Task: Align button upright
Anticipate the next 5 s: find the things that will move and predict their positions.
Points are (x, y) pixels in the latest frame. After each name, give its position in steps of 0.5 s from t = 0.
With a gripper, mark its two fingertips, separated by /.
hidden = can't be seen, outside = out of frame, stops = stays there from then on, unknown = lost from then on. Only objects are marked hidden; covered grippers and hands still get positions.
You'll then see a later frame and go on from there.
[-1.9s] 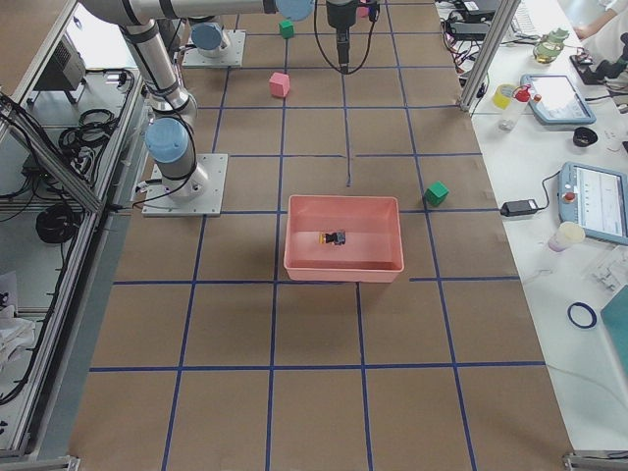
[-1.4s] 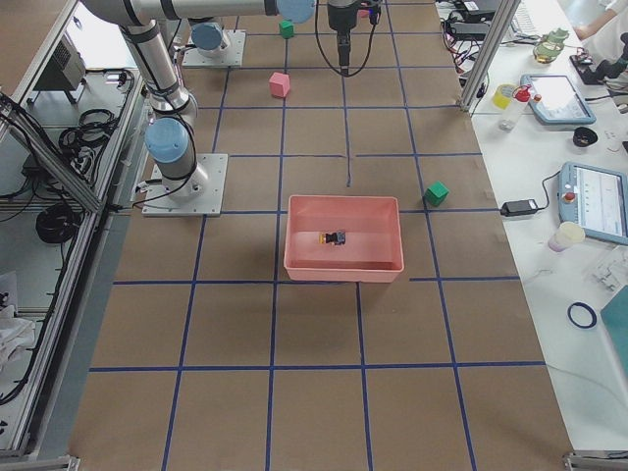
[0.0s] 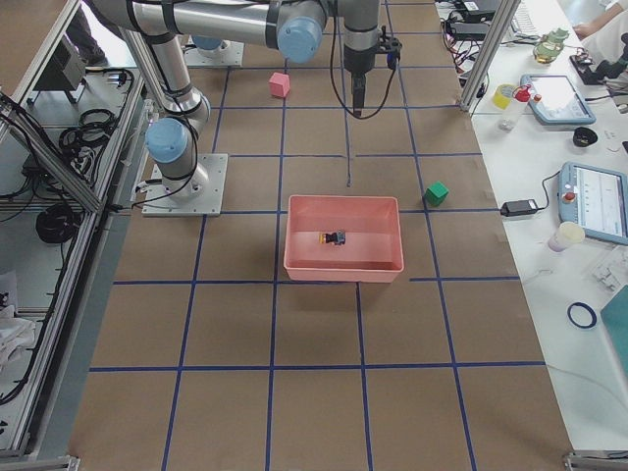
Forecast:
robot's right gripper: (357, 93)/(357, 114) (366, 153)/(368, 178) (368, 170)/(371, 194) (368, 177)/(372, 201) (365, 181)/(369, 205) (361, 198)/(363, 223) (354, 206)/(355, 231) (354, 207)/(355, 233) (354, 209)/(355, 234) (354, 213)/(355, 238) (342, 220)/(342, 245)

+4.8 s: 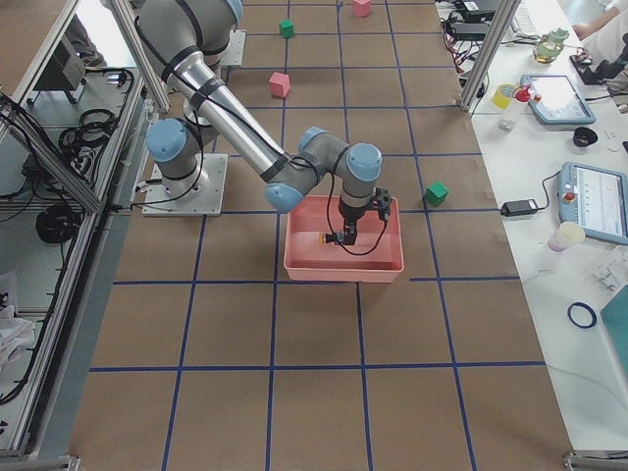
robot's right gripper: (346, 218)/(347, 244) (339, 220)/(338, 246) (339, 221)/(339, 247) (340, 223)/(340, 247) (341, 219)/(341, 244) (343, 221)/(343, 246) (342, 222)/(342, 247) (341, 225)/(341, 248) (340, 225)/(340, 248) (337, 230)/(337, 248) (337, 236)/(337, 246)

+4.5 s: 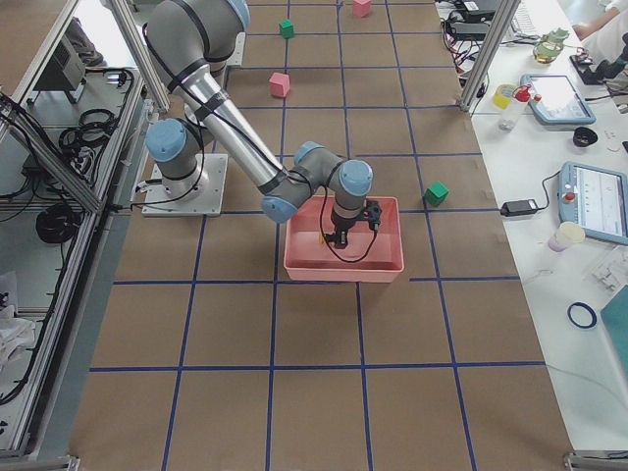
black push button with yellow cap: (333, 237) (334, 238) (335, 238) (348, 213) (364, 183) (360, 144) (354, 104) (350, 91) (346, 90) (344, 93) (342, 97)
robot's right gripper: (337, 231)/(337, 248) (337, 236)/(337, 246) (339, 234)/(339, 245) (355, 219)/(356, 231) (371, 175)/(373, 186) (371, 122)/(371, 130) (359, 91)/(358, 99) (352, 86)/(351, 93) (348, 86)/(348, 94) (347, 90)/(348, 98) (345, 93)/(346, 100)

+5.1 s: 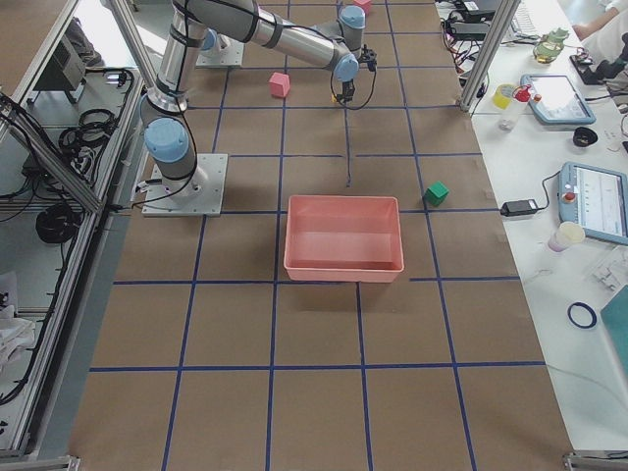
robot's left gripper: outside outside outside outside outside outside outside (348, 16)/(351, 30) (343, 50)/(346, 64) (339, 75)/(343, 90) (336, 89)/(340, 103)
robot's right gripper: (344, 93)/(346, 100) (344, 94)/(346, 101) (342, 96)/(344, 102) (342, 95)/(343, 102) (342, 94)/(344, 102) (346, 80)/(351, 94) (345, 72)/(351, 89) (333, 63)/(339, 81) (338, 60)/(343, 77) (346, 48)/(351, 65) (347, 45)/(353, 63)

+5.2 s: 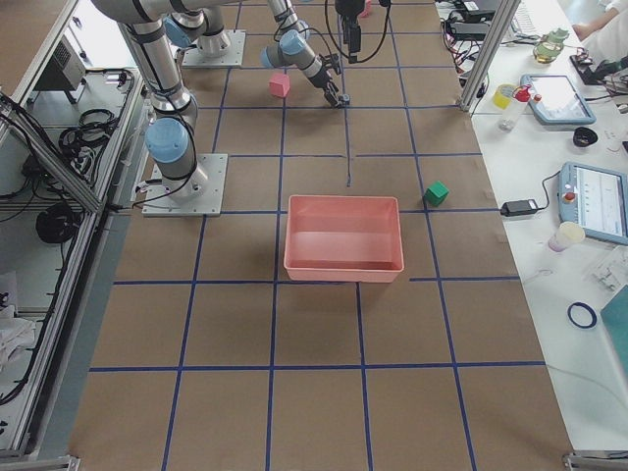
black push button with yellow cap: (339, 99) (344, 96) (348, 92) (359, 75) (357, 78) (356, 81) (353, 85) (349, 91) stops
robot's left gripper: (336, 90)/(340, 105) (339, 94)/(341, 101) (347, 87)/(349, 94) (358, 71)/(360, 77) (357, 73)/(364, 77) (351, 82)/(360, 83) (351, 84)/(361, 84) (344, 91)/(354, 93) (343, 94)/(353, 96) (347, 82)/(369, 84) (356, 52)/(379, 54)

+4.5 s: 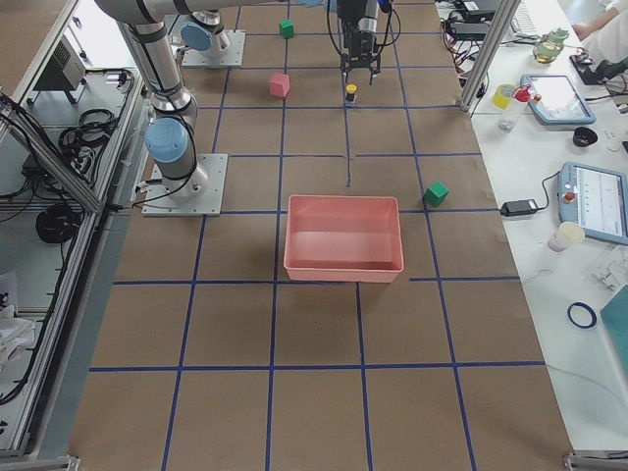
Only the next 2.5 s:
robot's left gripper: (347, 82)/(369, 84) (356, 52)/(379, 53) (353, 19)/(373, 21) outside/(354, 2) outside outside

